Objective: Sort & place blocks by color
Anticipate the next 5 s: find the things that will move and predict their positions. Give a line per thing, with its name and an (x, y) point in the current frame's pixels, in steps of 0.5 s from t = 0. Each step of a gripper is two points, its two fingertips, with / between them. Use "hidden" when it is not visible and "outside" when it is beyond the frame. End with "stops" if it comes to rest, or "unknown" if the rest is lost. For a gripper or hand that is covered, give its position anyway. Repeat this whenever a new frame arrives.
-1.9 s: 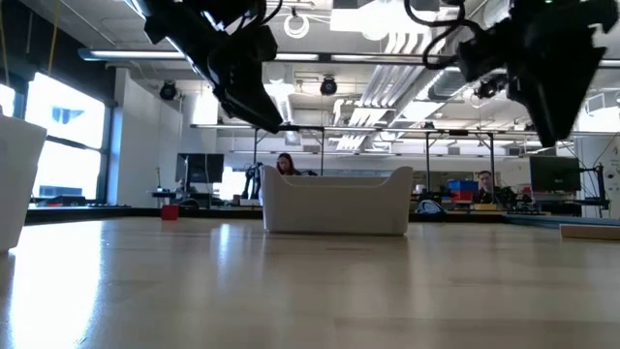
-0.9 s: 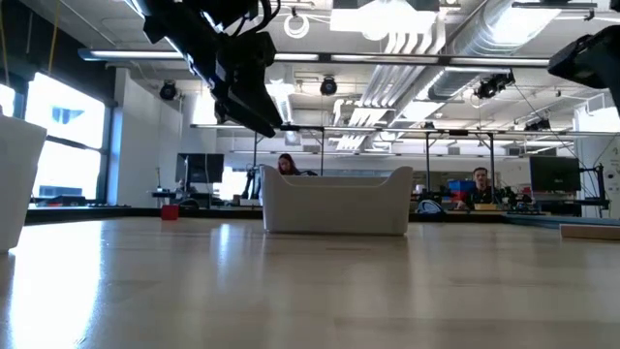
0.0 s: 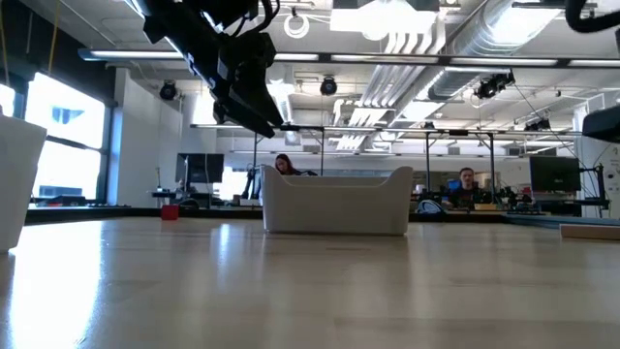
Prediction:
wooden arch block: hidden hidden (583, 228) (455, 168) (379, 120) (353, 111) (336, 100) (327, 96) (327, 99) (318, 112) (276, 106)
robot's left gripper: (274, 135)/(281, 125) (280, 130)/(289, 118) (300, 107)/(311, 89) (302, 104)/(315, 83) (302, 104)/(316, 82) (305, 98)/(319, 72) (315, 106)/(329, 80) (316, 105)/(329, 82) (319, 100)/(325, 90) (313, 109)/(319, 100) (291, 129)/(297, 122)
robot's right gripper: outside outside outside (454, 182)/(455, 179) (382, 131)/(385, 127) (350, 118)/(353, 114) (339, 111)/(342, 107) (330, 103)/(334, 100) (328, 106)/(334, 101) (323, 111)/(331, 107) (332, 99)/(343, 100)

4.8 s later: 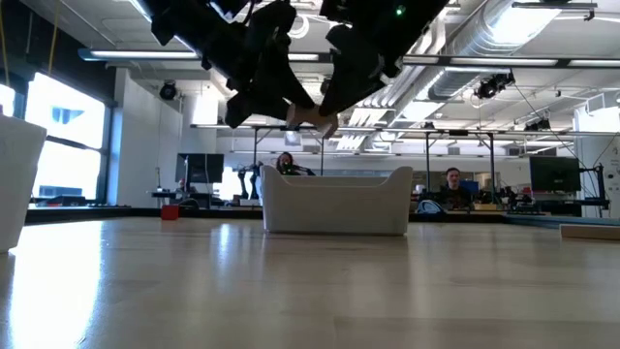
wooden arch block: (313, 118) (234, 91) (155, 64) (65, 65) hidden hidden hidden hidden hidden hidden hidden
robot's left gripper: (304, 120)/(310, 111) (275, 119)/(279, 110) (186, 84)/(184, 71) (56, 74)/(37, 57) outside outside outside outside (111, 50)/(61, 20) (159, 74)/(134, 55) (190, 106)/(183, 104)
robot's right gripper: (322, 114)/(333, 112) (346, 91)/(356, 93) (379, 111)/(388, 115) (401, 113)/(410, 126) (476, 92)/(483, 118) outside outside outside outside outside outside

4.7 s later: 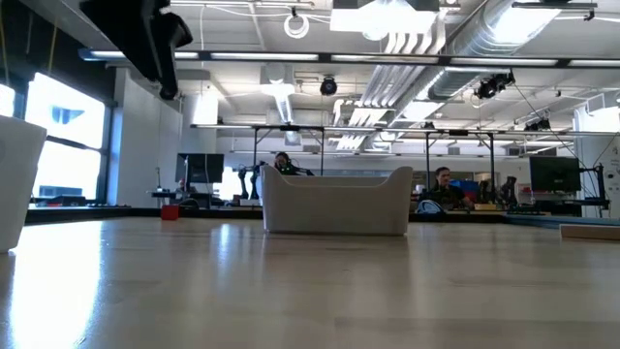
green cube: hidden hidden hidden (401, 137) (378, 127) (355, 118) (345, 117) (345, 120) (345, 143) (348, 163) (348, 174)
robot's left gripper: (175, 93)/(159, 85) (183, 113)/(178, 113) (188, 119)/(188, 119) (186, 126)/(188, 127) (182, 131)/(189, 133) (177, 133)/(186, 136) (177, 143)/(185, 144) (180, 162)/(186, 165) stops
robot's right gripper: outside outside (488, 166)/(483, 168) (405, 150)/(405, 150) (363, 122)/(367, 121) (350, 124)/(355, 123) (340, 125)/(346, 125) (341, 126)/(347, 127) (344, 154)/(349, 154) (347, 176)/(352, 175) (345, 180)/(354, 178)

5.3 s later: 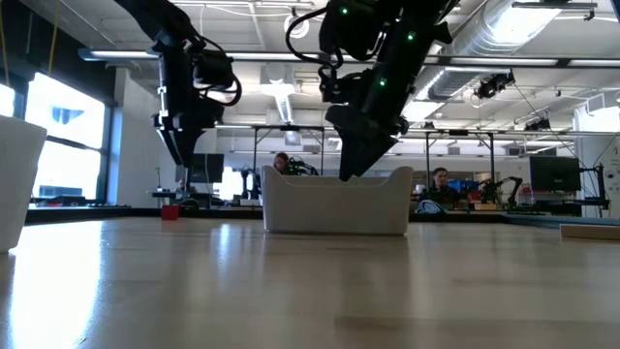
red cube: (170, 212) (170, 212) (170, 212) (170, 212) (170, 212) (170, 212) (170, 212) (175, 207) (180, 203) (192, 193) (231, 165)
robot's left gripper: (181, 162)/(187, 165) (177, 163)/(191, 167) (172, 189)/(181, 194) (166, 194)/(173, 201) (167, 197)/(173, 202) (168, 202)/(174, 207) (170, 203)/(176, 208) (167, 212)/(171, 217) (172, 209)/(174, 211) (184, 193)/(186, 195) (219, 164)/(222, 164)
robot's right gripper: (343, 179)/(356, 175) (344, 180)/(355, 177) (346, 181)/(357, 179) (346, 181)/(357, 179) (345, 181)/(356, 178) (342, 180)/(353, 178) (342, 180)/(353, 178) (345, 182)/(356, 180) (349, 181)/(360, 179) (356, 145)/(367, 146) (383, 139)/(393, 140)

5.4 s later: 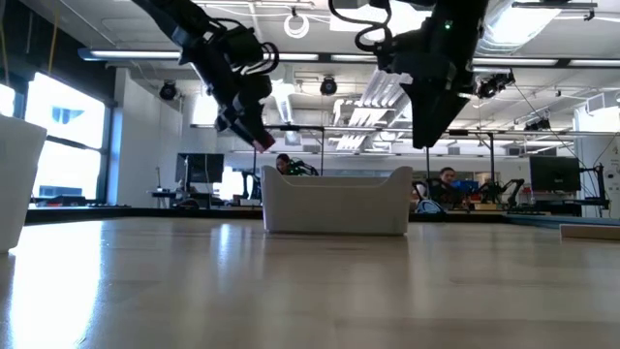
red cube: (263, 142) (285, 135) hidden hidden hidden hidden hidden hidden hidden hidden hidden
robot's left gripper: (261, 148)/(265, 146) (288, 131)/(292, 128) (295, 146)/(302, 143) (292, 144)/(302, 140) (289, 108)/(295, 102) (276, 95)/(277, 86) stops
robot's right gripper: (417, 149)/(426, 147) (452, 149)/(462, 146) (471, 145)/(480, 143) (486, 146)/(493, 141) (515, 137)/(521, 126) (503, 133)/(509, 120) (543, 156)/(545, 140) (589, 176)/(592, 166) (565, 166)/(572, 163) (573, 188)/(575, 184) (583, 216)/(584, 207)

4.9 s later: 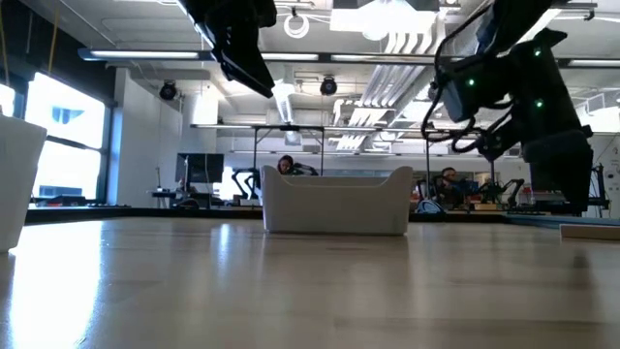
flat wooden block: (593, 232) (593, 232) (595, 232) (597, 232) (594, 231) (587, 231) (582, 230) (586, 229) (584, 228) (538, 196) (458, 147)
robot's left gripper: (272, 95)/(273, 88) (272, 95)/(273, 88) (272, 95)/(273, 89) (272, 95)/(272, 89) (272, 95)/(272, 89) (272, 95)/(272, 89) (272, 95)/(272, 89) (272, 95)/(272, 89) (272, 95)/(272, 89) (272, 95)/(272, 89) (280, 83)/(276, 72)
robot's right gripper: (585, 210)/(585, 202) (589, 230)/(589, 220) (589, 234)/(589, 229) (595, 229)/(595, 229) (600, 228)/(598, 221) (577, 235)/(580, 224) (590, 229)/(593, 217) (593, 239)/(597, 232) (600, 235)/(601, 231) (536, 199)/(540, 198) (460, 152)/(463, 155)

